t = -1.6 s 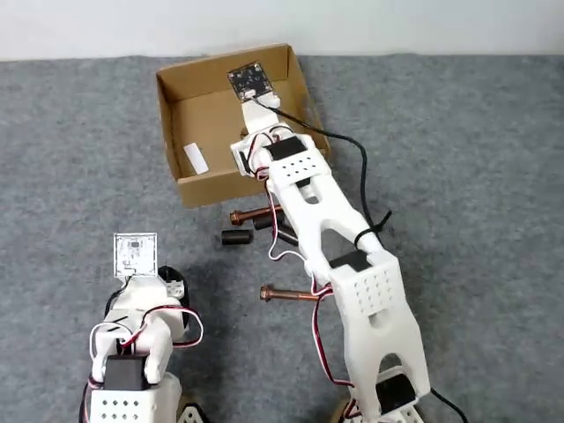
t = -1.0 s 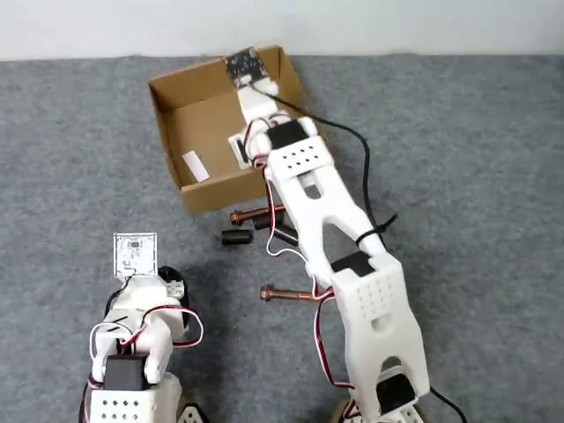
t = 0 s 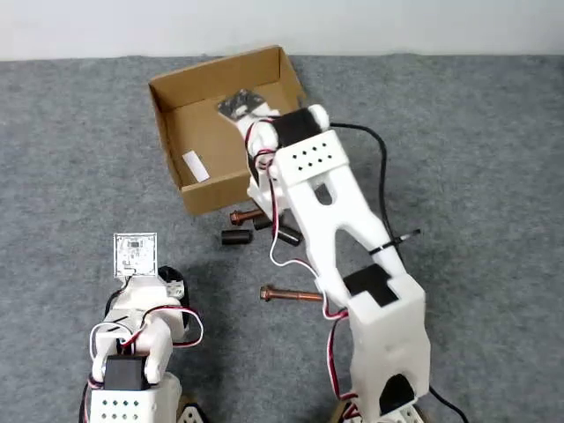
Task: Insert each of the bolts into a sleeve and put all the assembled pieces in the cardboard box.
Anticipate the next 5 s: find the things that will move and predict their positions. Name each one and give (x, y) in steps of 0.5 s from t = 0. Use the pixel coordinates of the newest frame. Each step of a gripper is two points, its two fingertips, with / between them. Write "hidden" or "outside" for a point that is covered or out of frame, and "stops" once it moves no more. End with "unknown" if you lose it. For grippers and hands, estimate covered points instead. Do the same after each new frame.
black sleeve: (287, 234) hidden hidden hidden hidden hidden hidden hidden (429, 278) stops
left gripper: (162, 268)/(167, 268) (162, 268)/(167, 268) (162, 268)/(167, 268) (162, 268)/(167, 268) (162, 268)/(167, 268) (163, 268)/(168, 268) (164, 258)/(170, 258) (201, 238)/(220, 239) (246, 221)/(276, 223) (284, 216)/(316, 216) (290, 221)/(313, 220)
right gripper: (287, 204)/(268, 215) (289, 218)/(271, 238) (291, 228)/(276, 251) (297, 222)/(285, 238) (335, 236)/(321, 247) (394, 270)/(378, 275) (427, 286)/(412, 280) (432, 286)/(415, 278) stops

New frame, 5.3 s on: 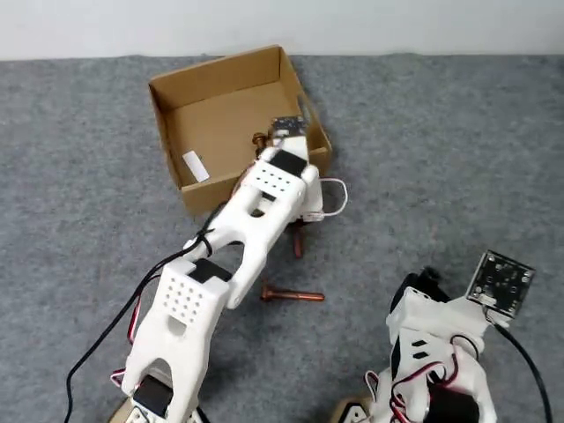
black sleeve: (429, 278) (420, 277) (380, 278) (346, 286) (323, 293) (309, 293) (295, 294) (290, 295) (290, 296) hidden hidden
copper bolt: (298, 231) (306, 214) (307, 246) (269, 266) (260, 248) (268, 245) (277, 242) (285, 246) (282, 264) (285, 285) (301, 276)
left gripper: (292, 223)/(304, 223) (300, 204)/(312, 204) (302, 229)/(316, 231) (263, 249)/(278, 253) (251, 235)/(268, 240) (258, 233)/(275, 237) (265, 231)/(283, 235) (273, 234)/(291, 239) (270, 257)/(290, 261) (269, 281)/(293, 293) (243, 281)/(262, 293)
right gripper: (435, 286)/(416, 277) (427, 284)/(406, 275) (388, 283)/(366, 280) (355, 290)/(334, 291) (333, 294)/(312, 299) (319, 292)/(300, 300) (306, 290)/(287, 301) (300, 289)/(282, 302) (299, 290)/(281, 303) (299, 291)/(281, 305) (311, 277)/(291, 287)

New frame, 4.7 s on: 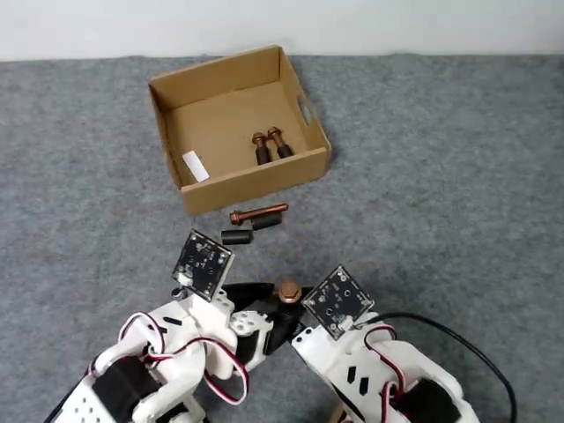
copper bolt: (290, 293) (309, 265) (328, 238) (297, 152) (267, 129) hidden (233, 164) hidden (233, 164) stops
left gripper: (272, 288)/(297, 305) (223, 276)/(238, 285) (173, 263)/(180, 266) (164, 264)/(169, 265) (165, 265)/(170, 266) (165, 265)/(170, 266) (164, 265)/(169, 266) (146, 262)/(152, 262) (135, 260)/(141, 260) stops
right gripper: (300, 292)/(281, 305) (318, 267)/(298, 276) (336, 243)/(314, 246) (304, 163)/(283, 165) (276, 140)/(259, 145) (255, 161)/(241, 170) (256, 163)/(239, 174) (253, 191)/(234, 203) (244, 222)/(228, 241) (238, 234)/(225, 254) (236, 239)/(224, 256)

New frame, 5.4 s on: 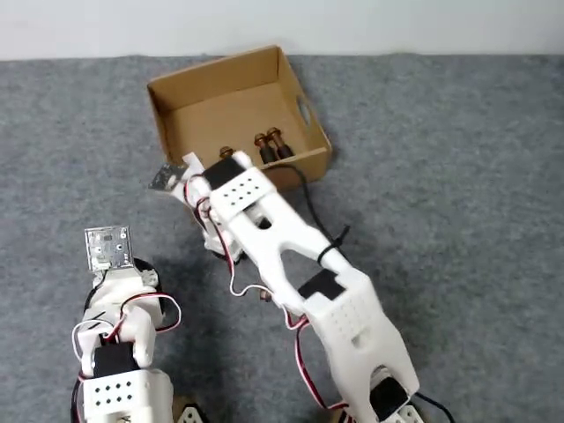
copper bolt: (292, 294) (292, 294) (292, 294) (292, 294) (292, 294) (292, 294) (292, 294) (292, 294) (290, 290) (280, 278) (251, 252)
left gripper: (135, 260)/(141, 260) (138, 259)/(144, 259) (142, 258)/(148, 259) (149, 257)/(155, 258) (172, 258)/(177, 262) (220, 262)/(226, 280) (259, 266)/(269, 288) (271, 274)/(280, 298) (275, 282)/(284, 301) (267, 281)/(276, 290) (243, 261)/(256, 263)
right gripper: (234, 244)/(224, 258) (272, 225)/(259, 236) (331, 235)/(316, 241) (394, 263)/(376, 262) (413, 284)/(394, 277) (418, 287)/(398, 277) stops

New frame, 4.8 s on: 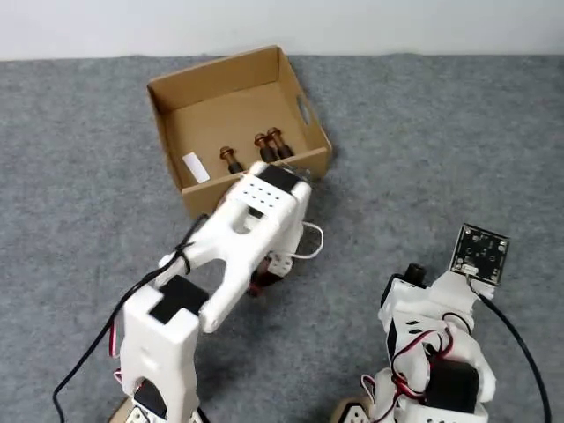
black sleeve: (414, 276) (414, 276) (414, 276) (414, 276) (414, 276) (414, 276) (414, 276) (414, 276) (414, 278) (416, 274) (398, 274)
copper bolt: (268, 269) (225, 226) (185, 237) (174, 242) (181, 245) (182, 246) (182, 246) (182, 246) (182, 244) (189, 247) (204, 241)
left gripper: (256, 275)/(267, 282) (223, 241)/(239, 234) (188, 251)/(200, 242) (176, 249)/(194, 237) (178, 238)/(209, 223) (180, 234)/(201, 240) (182, 232)/(186, 265) (189, 238)/(194, 263) (192, 242)/(193, 257) (199, 247)/(197, 263) (209, 240)/(211, 253)
right gripper: (420, 286)/(399, 276) (420, 286)/(399, 276) (420, 286)/(399, 276) (420, 286)/(399, 276) (420, 286)/(399, 276) (420, 286)/(399, 276) (420, 286)/(399, 276) (420, 286)/(399, 276) (420, 286)/(399, 277) (423, 283)/(402, 273) (407, 282)/(385, 275)

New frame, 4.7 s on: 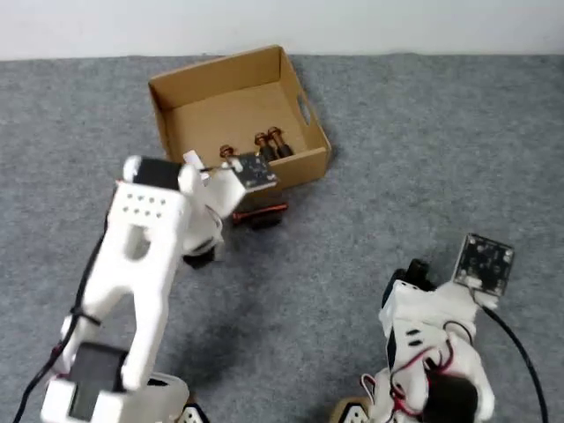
black sleeve: (417, 272) (386, 276) (355, 279) (324, 282) (308, 286) (300, 284) (298, 286) (297, 290) (295, 293) (296, 288) (309, 282)
copper bolt: (191, 248) (212, 236) (233, 225) (254, 214) (274, 234) (282, 247) (285, 258) (291, 269) (297, 279) (296, 275) (310, 272)
left gripper: (202, 249)/(199, 265) (214, 234)/(219, 245) (226, 218)/(239, 224) (238, 202)/(259, 204) (257, 221)/(280, 226) (266, 235)/(288, 240) (267, 245)/(291, 255) (268, 255)/(297, 274) (270, 264)/(303, 293) (244, 252)/(272, 268) (209, 248)/(216, 251)
right gripper: (425, 281)/(403, 271) (395, 282)/(372, 277) (365, 283)/(342, 283) (335, 284)/(312, 289) (317, 284)/(296, 293) (310, 281)/(289, 292) (308, 278)/(287, 290) (308, 276)/(287, 289) (308, 273)/(287, 287) (307, 272)/(286, 286) (320, 266)/(298, 277)

